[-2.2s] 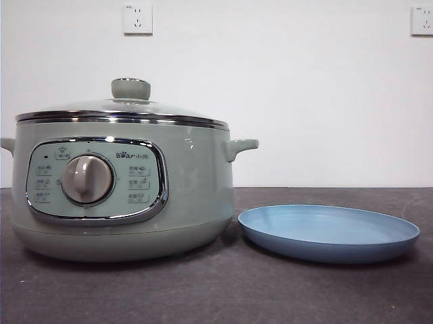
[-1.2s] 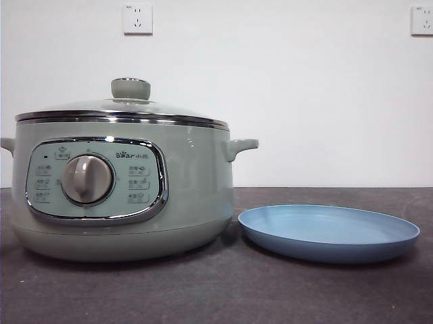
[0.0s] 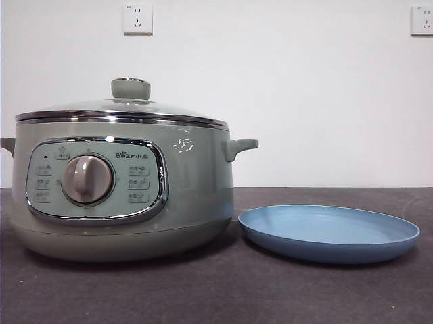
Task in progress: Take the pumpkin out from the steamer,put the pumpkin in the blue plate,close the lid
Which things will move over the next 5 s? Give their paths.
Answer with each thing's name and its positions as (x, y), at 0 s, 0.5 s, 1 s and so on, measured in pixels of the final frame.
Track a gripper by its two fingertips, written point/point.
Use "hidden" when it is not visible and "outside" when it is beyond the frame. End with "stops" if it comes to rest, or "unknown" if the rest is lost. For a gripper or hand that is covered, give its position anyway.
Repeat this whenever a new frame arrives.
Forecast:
glass lid with knob: (124, 109) (124, 109) (124, 109) (124, 109) (124, 109) (123, 103) (103, 58) (71, 3) hidden hidden hidden
left gripper: outside outside (64, 12)/(88, 0) (88, 50)/(118, 39) (118, 97)/(156, 88) (120, 85)/(148, 82) (120, 69)/(147, 67) outside outside outside outside
right gripper: outside outside outside outside outside outside outside (230, 7)/(277, 49) (137, 45)/(201, 81) (104, 114)/(169, 126) (104, 163)/(164, 171)

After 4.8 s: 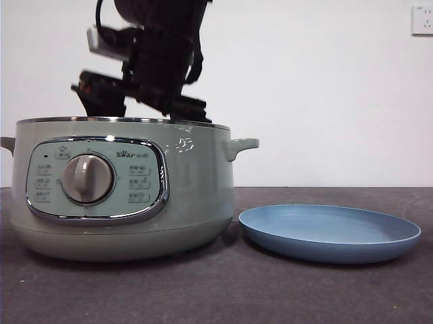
glass lid with knob: hidden hidden hidden hidden hidden hidden (68, 0) (69, 0) (70, 0) (77, 0) (97, 0)
orange toy pumpkin: hidden hidden hidden (203, 71) (296, 57) (370, 103) (344, 166) (336, 203) (336, 214) stops
right gripper: (103, 157)/(166, 165) (106, 174)/(161, 180) (116, 143)/(173, 148) (173, 72)/(234, 73) (265, 63)/(325, 56) (336, 118)/(398, 98) (310, 175)/(375, 164) (302, 210)/(366, 201) (302, 222)/(366, 212) (298, 220)/(369, 213) (298, 120)/(367, 128)

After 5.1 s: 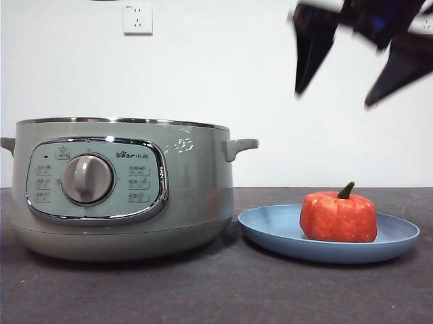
glass lid with knob: (101, 0) (65, 18) (80, 58) (107, 97) (121, 104) (125, 109) stops
left gripper: outside outside (69, 32)/(100, 29) (104, 78)/(134, 74) (119, 90)/(148, 86) (122, 95)/(151, 91) (113, 99)/(149, 91) (75, 38)/(92, 33) (16, 39)/(23, 35) (12, 38)/(19, 32) outside
right gripper: (298, 95)/(367, 106) (352, 0)/(401, 5) outside outside outside outside outside outside outside (417, 25)/(422, 30) (417, 25)/(422, 30)

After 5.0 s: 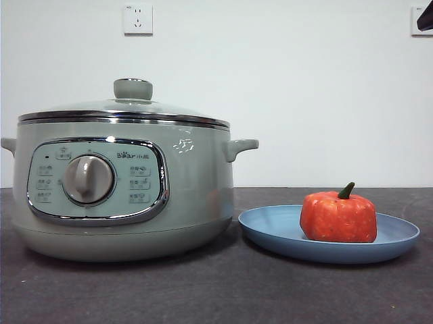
right gripper: (417, 25)/(422, 30) (419, 30)/(424, 36) (422, 36)/(427, 43) (422, 36)/(427, 43) (422, 36)/(427, 43) outside outside outside outside outside outside

